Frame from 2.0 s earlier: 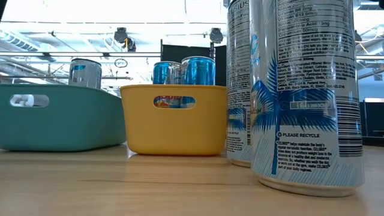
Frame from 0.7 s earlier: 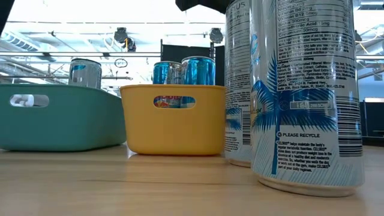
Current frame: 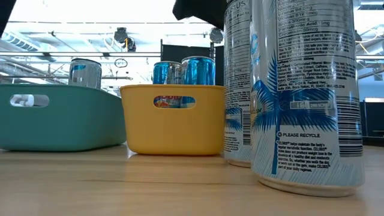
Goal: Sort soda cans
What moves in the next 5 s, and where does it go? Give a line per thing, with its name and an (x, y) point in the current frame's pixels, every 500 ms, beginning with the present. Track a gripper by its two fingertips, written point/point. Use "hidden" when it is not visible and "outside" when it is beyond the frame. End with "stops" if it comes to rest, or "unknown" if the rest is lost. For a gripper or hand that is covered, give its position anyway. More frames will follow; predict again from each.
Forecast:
white and blue Celsius can: (252, 81) (250, 81) (254, 34) (166, 18) (101, 26) (103, 73) (113, 96) (119, 100) (122, 103) stops
white and blue Celsius can: (305, 79) (316, 79) stops
green plastic bin: (58, 117) (58, 117) (58, 117) (58, 117) (58, 117) (58, 117) (60, 117) (69, 118) (74, 118) stops
robot's left gripper: (244, 32)/outside (237, 49)/(272, 20) (237, 21)/outside outside (102, 9)/outside (104, 53)/(112, 43) (113, 73)/(124, 66) (122, 83)/(134, 77) (121, 84)/(134, 77) (117, 87)/(133, 78) (115, 59)/(130, 44)
robot's right gripper: outside outside outside outside/(380, 13) outside/(341, 24) outside/(327, 30) stops

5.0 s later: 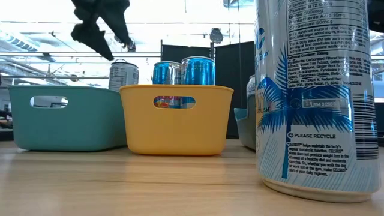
white and blue Celsius can: hidden hidden hidden hidden hidden hidden hidden hidden (78, 119) (82, 105) (89, 82)
robot's left gripper: (115, 59)/(130, 44) (103, 38)/(116, 13) (99, 32)/(102, 2) (105, 21)/outside (108, 27)/outside (113, 54)/(61, 57) (107, 102)/(50, 106) (103, 125)/(50, 128) (111, 117)/(69, 122) (114, 99)/(74, 101) (120, 67)/(87, 67)
robot's right gripper: outside/(327, 32) outside/(316, 31) outside/(297, 28) outside/(291, 36) (268, 16)/(286, 57) (264, 5)/(282, 49) outside/(280, 45) outside/(282, 44) outside/(288, 42) stops

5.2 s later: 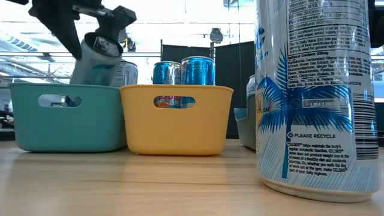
white and blue Celsius can: (91, 73) (89, 45) (95, 22) (90, 47) (93, 71) (94, 88) (93, 98) (93, 102) stops
robot's left gripper: (116, 61)/(86, 59) (112, 27)/(93, 14) (106, 6)/outside (97, 32)/(98, 16) (96, 55)/(102, 43) (96, 69)/(103, 58) (96, 76)/(103, 67) (95, 81)/(101, 72) (94, 81)/(101, 72) (98, 69)/(99, 60) (91, 64)/(90, 54)

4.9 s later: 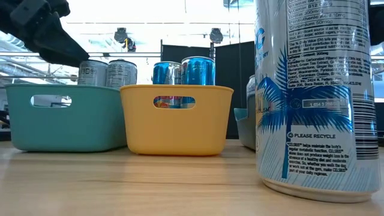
robot's left gripper: (92, 65)/(91, 56) (97, 38)/(93, 9) outside outside outside outside outside outside outside outside outside
robot's right gripper: outside/(285, 39) outside/(279, 41) outside/(306, 41) outside outside outside outside outside outside outside outside

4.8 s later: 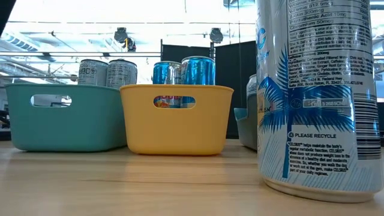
white and blue Celsius can: (317, 79) (317, 79) (318, 79) (319, 79) (287, 48) (221, 8) (128, 20) (102, 58) (77, 97) stops
robot's left gripper: outside outside outside (293, 2)/outside outside outside outside (76, 47)/(97, 40) (81, 71)/(103, 68) (83, 72)/(104, 69) (84, 73)/(107, 69)

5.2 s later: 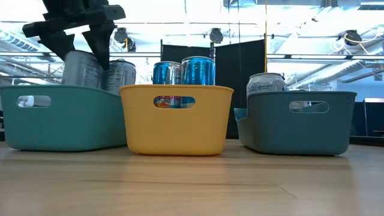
robot's left gripper: (84, 72)/(109, 69) (75, 70)/(103, 67) (83, 40)/(101, 32) (107, 9)/outside (116, 3)/outside outside outside outside stops
robot's right gripper: outside outside outside outside/(289, 14) (255, 41)/(273, 61) (295, 82)/(320, 88) (302, 85)/(322, 86) (290, 80)/(307, 82) (289, 79)/(310, 82) (282, 82)/(304, 84) (284, 91)/(306, 90)

